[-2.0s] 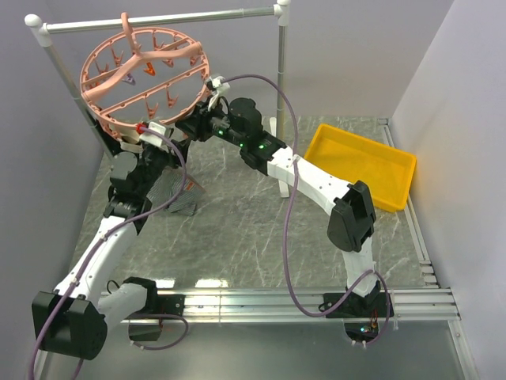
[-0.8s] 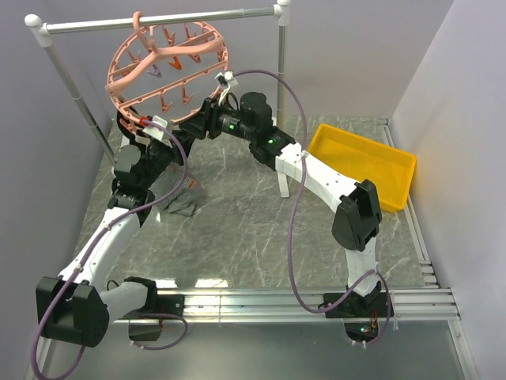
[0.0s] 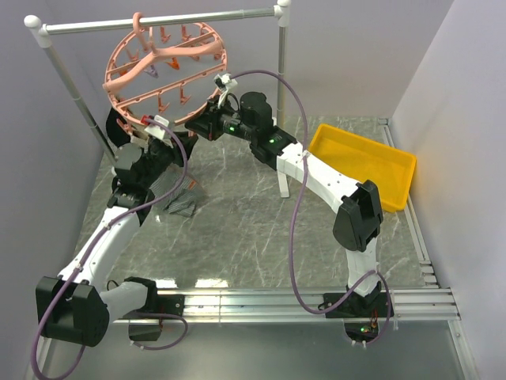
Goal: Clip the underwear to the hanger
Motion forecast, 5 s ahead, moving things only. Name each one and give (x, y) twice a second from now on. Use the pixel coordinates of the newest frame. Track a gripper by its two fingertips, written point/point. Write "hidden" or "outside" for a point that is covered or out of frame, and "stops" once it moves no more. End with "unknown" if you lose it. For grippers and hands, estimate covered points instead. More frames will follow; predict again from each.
robot's left gripper: (192, 134)/(198, 136) (196, 155)/(208, 176) (209, 191)/(210, 217) (211, 177)/(209, 202) (211, 174)/(208, 199) (205, 176)/(202, 200) (202, 174)/(199, 197) (196, 180)/(194, 198) (194, 192)/(194, 192) (193, 199)/(193, 199) (200, 196)/(200, 196)

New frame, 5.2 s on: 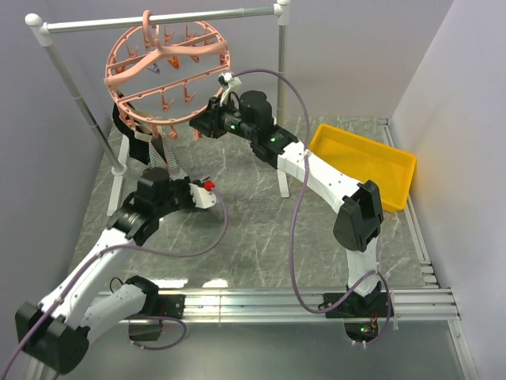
grey striped underwear: (182, 182) (183, 178) (184, 175) (183, 172) (183, 172) (181, 172) (180, 171) stops
robot's left gripper: (198, 183)/(198, 183) (192, 171)/(192, 171) (194, 164)/(194, 164) (192, 155)/(192, 155) (191, 154)/(191, 154) (191, 151)/(191, 151) (191, 150)/(191, 150) (192, 152)/(192, 152) (192, 149)/(192, 149) (190, 147)/(190, 147) (191, 145)/(191, 145)

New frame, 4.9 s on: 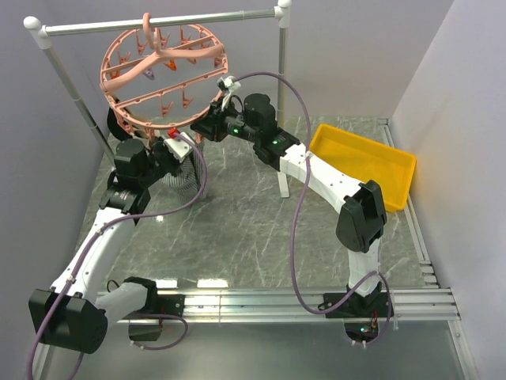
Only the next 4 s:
grey striped underwear: (179, 168) (179, 167) (179, 166) (178, 165) (178, 165) (178, 164) (185, 165) (186, 160) (187, 165)
robot's left gripper: (190, 146)/(190, 146) (193, 143)/(193, 143) (191, 141)/(191, 141) (192, 142)/(192, 142) (191, 141)/(191, 141) (192, 141)/(192, 141) (188, 144)/(196, 154) (171, 135)/(196, 154) (161, 156)/(189, 166)
robot's right gripper: (192, 126)/(194, 125) (192, 126)/(194, 124) (192, 126)/(194, 124) (189, 129)/(196, 123) (188, 134)/(201, 125) (193, 130)/(206, 119) (222, 158)/(232, 142) (277, 144)/(295, 128) (314, 159)/(337, 149)

